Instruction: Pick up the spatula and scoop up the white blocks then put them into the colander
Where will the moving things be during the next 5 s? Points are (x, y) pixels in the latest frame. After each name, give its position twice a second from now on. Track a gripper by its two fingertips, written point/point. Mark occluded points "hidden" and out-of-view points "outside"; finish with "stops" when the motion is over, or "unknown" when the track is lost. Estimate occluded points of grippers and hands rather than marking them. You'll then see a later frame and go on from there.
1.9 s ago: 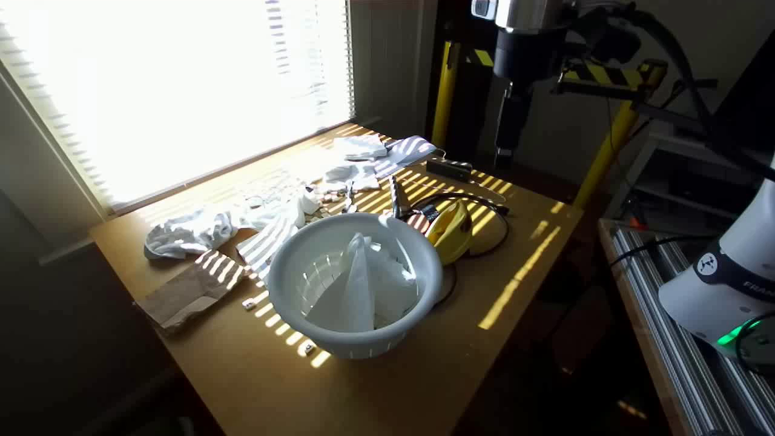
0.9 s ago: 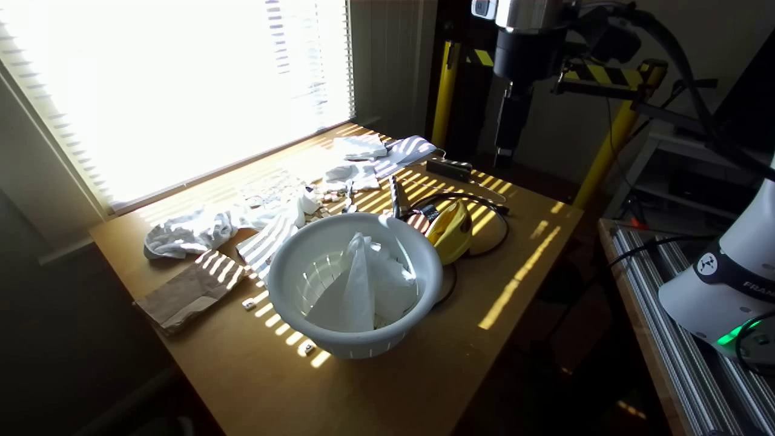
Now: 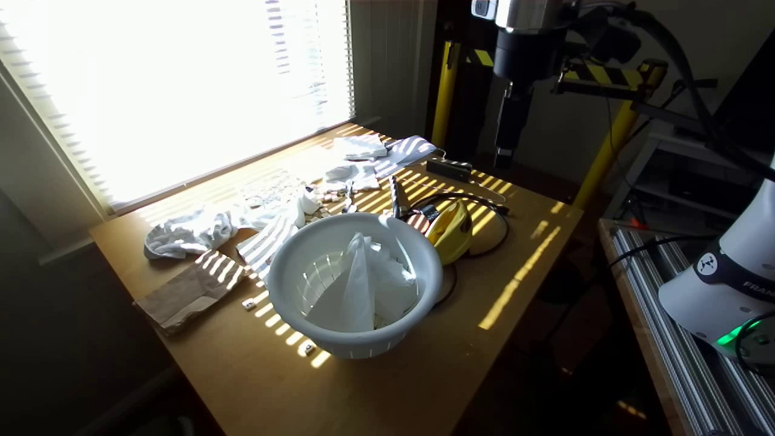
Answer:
gripper: (508, 138)/(499, 164) (508, 138)/(499, 164) (509, 139)/(497, 168) (504, 162)/(478, 187) (481, 149)/(448, 165) (482, 153)/(448, 168) (466, 174)/(430, 182) (449, 182)/(416, 189) (438, 175)/(404, 182) (428, 180)/(394, 186) (425, 181)/(391, 187)

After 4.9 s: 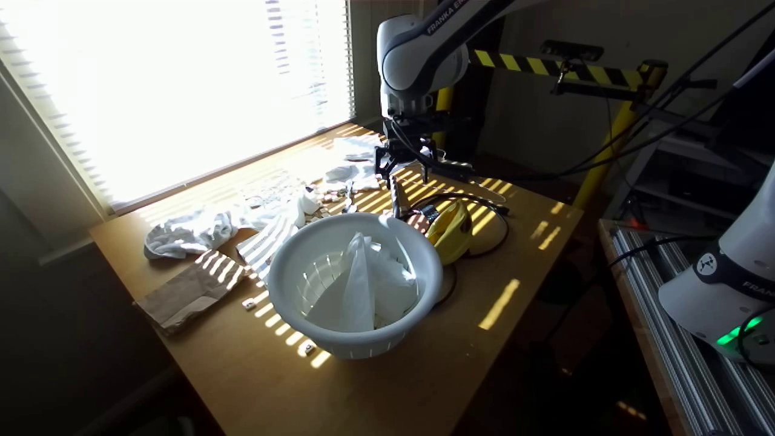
dark spatula: (398, 213) (398, 213) (398, 213) (398, 213) (393, 212) (391, 194) (404, 152) (403, 155) (401, 156) (401, 163) (400, 180)
gripper: (425, 181)/(391, 187) (425, 192)/(392, 198) (414, 197)/(383, 202) (409, 204)/(379, 209) (396, 202)/(379, 203) (391, 200)/(383, 200) (412, 139)/(405, 139) (412, 137)/(404, 137) (414, 124)/(407, 123) (420, 136)/(413, 134) (419, 154)/(413, 152)

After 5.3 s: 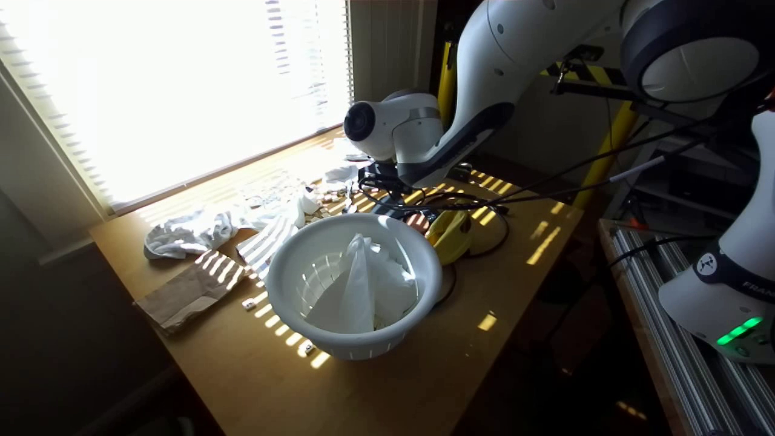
dark spatula: (397, 189) (399, 187) (408, 173) (407, 177) (406, 177) (397, 181) (381, 193) (366, 203) (362, 208) (360, 205) (354, 193)
white plastic colander: (354, 285) (354, 286) (354, 286) (354, 286) (354, 286) (354, 286) (354, 286) (352, 288) (346, 294) (338, 301) (335, 304)
white paper towel: (360, 289) (360, 291) (360, 291) (360, 291) (360, 291) (360, 291) (360, 291) (359, 293) (354, 300) (347, 308) (345, 311)
gripper: (412, 160)/(405, 159) (414, 152)/(406, 151) (424, 141)/(417, 140) (424, 147)/(417, 145) (425, 146)/(419, 145) (421, 154)/(415, 152) (399, 156)/(392, 155) (380, 160)/(372, 160) (372, 170)/(365, 170) (373, 179)/(366, 179) (391, 175)/(384, 175)

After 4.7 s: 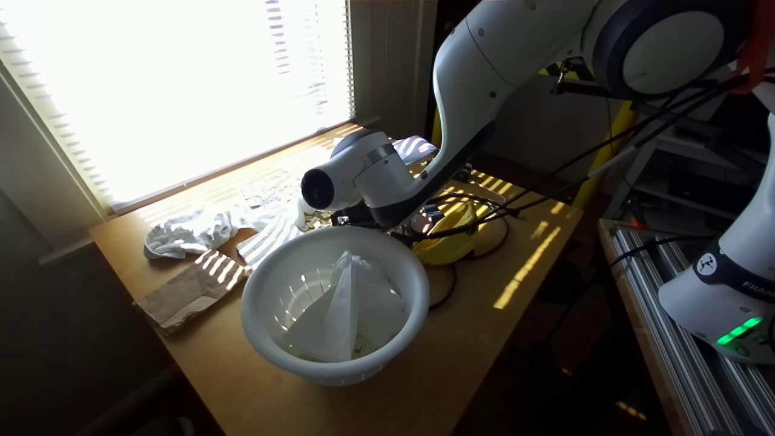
dark spatula: (360, 205) (351, 187) (343, 168) (330, 155) (314, 150) (305, 163) (305, 168) (306, 165) (292, 159) (234, 140) (251, 138)
gripper: (381, 180)/(373, 180) (389, 166)/(382, 165) (367, 140)/(360, 139) (342, 128)/(333, 128) (318, 118)/(308, 119) (298, 131)/(287, 134) (302, 137)/(291, 140) (304, 139)/(292, 142) (280, 116)/(268, 120) (208, 93)/(192, 97) (174, 35)/(153, 37)

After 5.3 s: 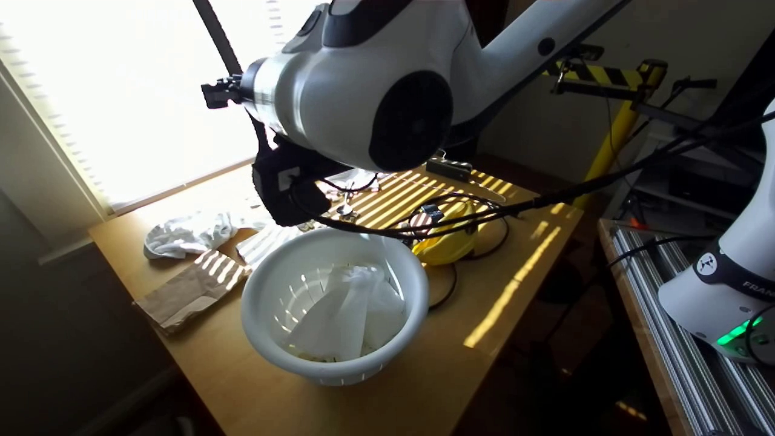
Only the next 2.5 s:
dark spatula: (265, 137) (282, 162) (285, 226) (294, 271) (300, 277) (305, 280)
gripper: (240, 81)/(224, 82) (266, 114)/(253, 115) (253, 183)/(239, 189) (271, 241)/(260, 249) (277, 194)/(244, 210) (310, 96)/(256, 92)

